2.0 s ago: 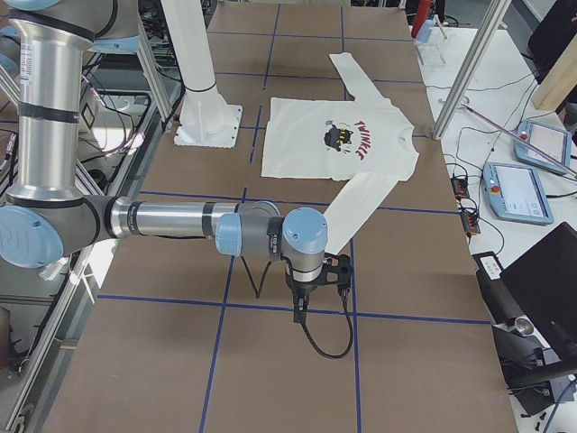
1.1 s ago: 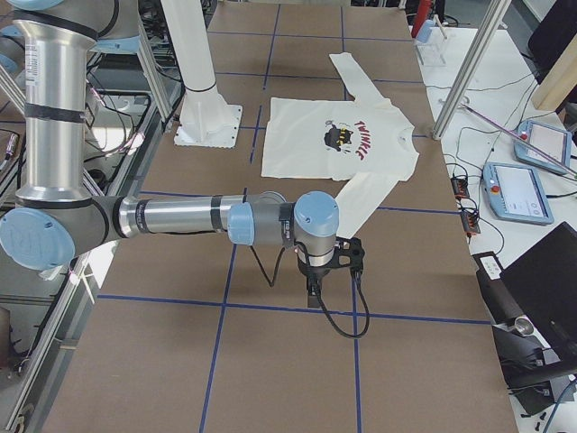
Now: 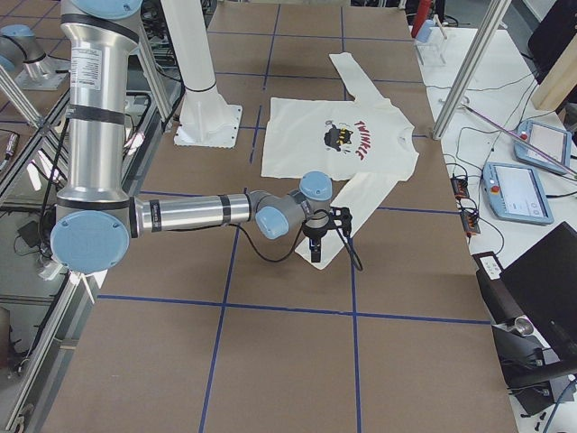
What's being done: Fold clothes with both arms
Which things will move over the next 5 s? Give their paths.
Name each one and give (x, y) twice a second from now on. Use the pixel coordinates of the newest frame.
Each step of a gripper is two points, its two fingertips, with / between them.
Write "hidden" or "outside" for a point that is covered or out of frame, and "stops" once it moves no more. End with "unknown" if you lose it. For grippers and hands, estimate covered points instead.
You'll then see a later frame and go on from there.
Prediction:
white long-sleeve shirt: (343, 148) (343, 148) (343, 148) (343, 148) (343, 148) (343, 148) (344, 147) (344, 146) (344, 143) (344, 138) (343, 136)
robot's right gripper: (314, 236)/(315, 260) (305, 241)/(306, 263) (307, 243)/(308, 265) (306, 246)/(307, 268) (307, 247)/(307, 268) (307, 254)/(307, 264) (309, 255)/(309, 255) (326, 230)/(326, 231) (354, 183)/(354, 184) (378, 134)/(378, 135) (365, 82)/(366, 82)

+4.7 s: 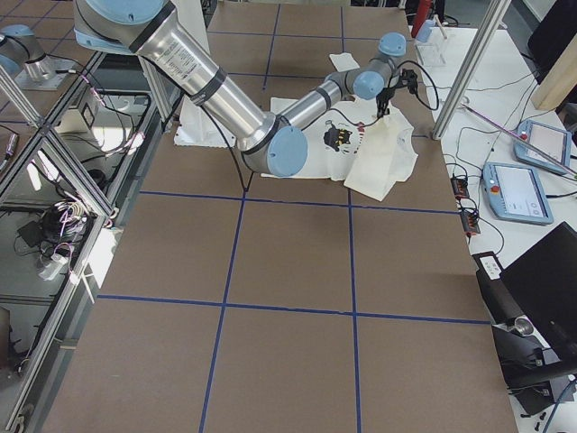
robot's left gripper: outside outside outside outside outside (342, 0)/(340, 8) (338, 23)/(340, 30) (334, 40)/(337, 47) (337, 46)/(341, 54) (337, 48)/(340, 57) (335, 51)/(338, 59)
robot's right gripper: (378, 115)/(378, 116) (362, 75)/(362, 75) (357, 77)/(357, 78) (343, 84)/(344, 85) (338, 78)/(343, 89) (339, 82)/(343, 97) (353, 116)/(356, 131) (361, 155)/(367, 173) (364, 176)/(370, 196) stops

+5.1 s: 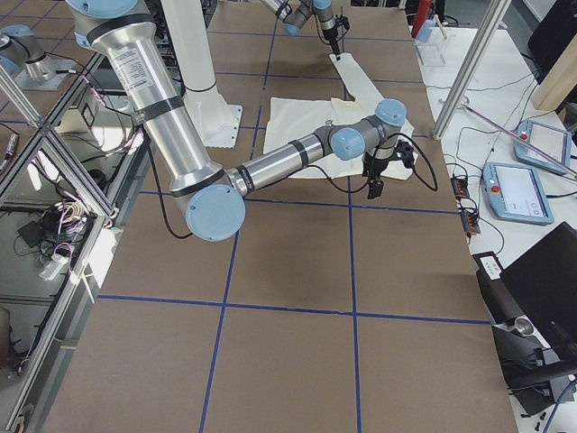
robot's left gripper: (335, 51)/(338, 59) (336, 54)/(338, 59) (338, 57)/(339, 59) (342, 57)/(342, 57) (360, 58)/(360, 58) (368, 62)/(368, 62) (357, 96)/(357, 96) (352, 139)/(352, 139) (339, 145)/(342, 148) (337, 130)/(338, 136) (333, 95)/(331, 104)
robot's right gripper: (364, 177)/(370, 197) (365, 177)/(370, 197) (364, 177)/(370, 198) (363, 182)/(368, 204) (352, 203)/(357, 226) (341, 220)/(345, 243) (341, 221)/(345, 245) (341, 221)/(345, 245) (340, 218)/(344, 241) (336, 199)/(338, 222) (316, 171)/(314, 191)

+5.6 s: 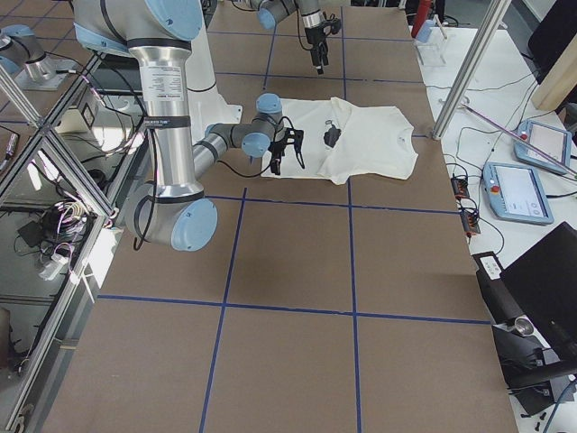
robot's left gripper: (326, 66)/(321, 74) (326, 65)/(321, 73) (326, 65)/(321, 73) (326, 65)/(321, 73) (324, 66)/(320, 74) (301, 75)/(303, 82) (281, 93)/(284, 102) (278, 95)/(280, 104) (276, 96)/(278, 104) stops
robot's right gripper: (282, 157)/(278, 174) (274, 163)/(270, 180) (270, 166)/(266, 180) (268, 171)/(267, 175) (269, 170)/(269, 170) (270, 160)/(270, 160) (273, 157)/(272, 157) (275, 155)/(275, 156) stops

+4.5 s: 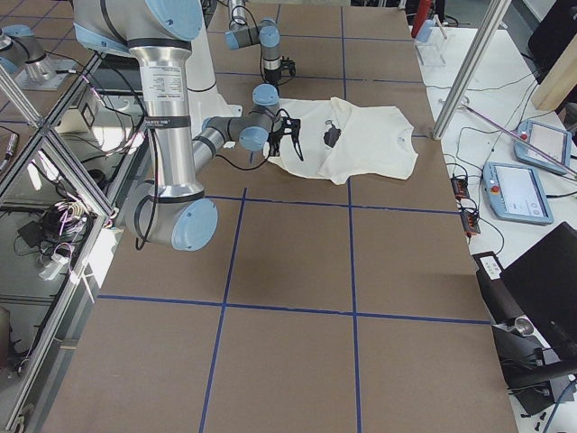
white long-sleeve shirt: (340, 139) (337, 137) (334, 135) (331, 133) (311, 128) (308, 128) (314, 129) (324, 130) (331, 131) stops
robot's left gripper: (275, 98)/(276, 104) (275, 100)/(276, 103) (275, 99)/(275, 100) (268, 86)/(268, 87) (246, 69)/(246, 69) (247, 67)/(247, 67) (279, 64)/(278, 65) (306, 70)/(306, 70) (334, 78)/(334, 78) (348, 87)/(348, 87) (351, 89)/(351, 89)
robot's right gripper: (277, 155)/(277, 155) (278, 155)/(277, 155) (276, 153)/(276, 154) (266, 140)/(266, 141) (244, 130)/(244, 130) (250, 132)/(250, 132) (291, 141)/(291, 141) (327, 150)/(327, 150) (349, 154)/(349, 155) (361, 160)/(361, 161) (364, 160)/(364, 160)

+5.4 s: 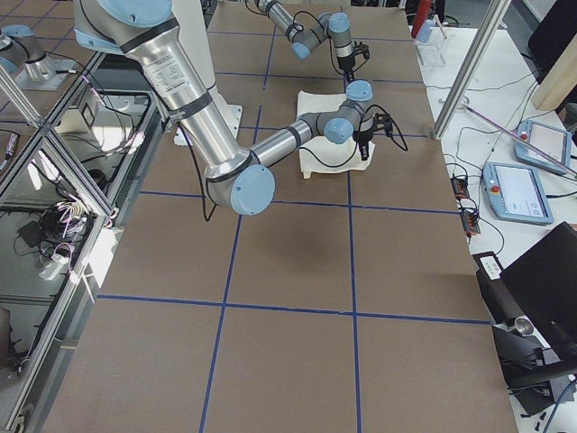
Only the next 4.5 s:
white long-sleeve shirt: (334, 133) (334, 133) (334, 133) (334, 133) (334, 133) (326, 138) (316, 143) (305, 149) (295, 151) (284, 153)
robot's left gripper: (352, 90)/(353, 91) (351, 86)/(353, 93) (349, 80)/(352, 89) (346, 74)/(348, 83) (345, 73)/(347, 82) (344, 73)/(347, 82) (344, 74)/(346, 82) (344, 73)/(346, 82) (344, 72)/(346, 81) (337, 78)/(339, 86)
robot's right gripper: (364, 159)/(364, 159) (363, 157)/(364, 162) (343, 155)/(344, 173) (317, 156)/(315, 174) (305, 165)/(302, 182) (301, 171)/(300, 177) (298, 167)/(298, 168) (254, 167)/(254, 168) (220, 158)/(220, 159) (227, 152)/(227, 153)

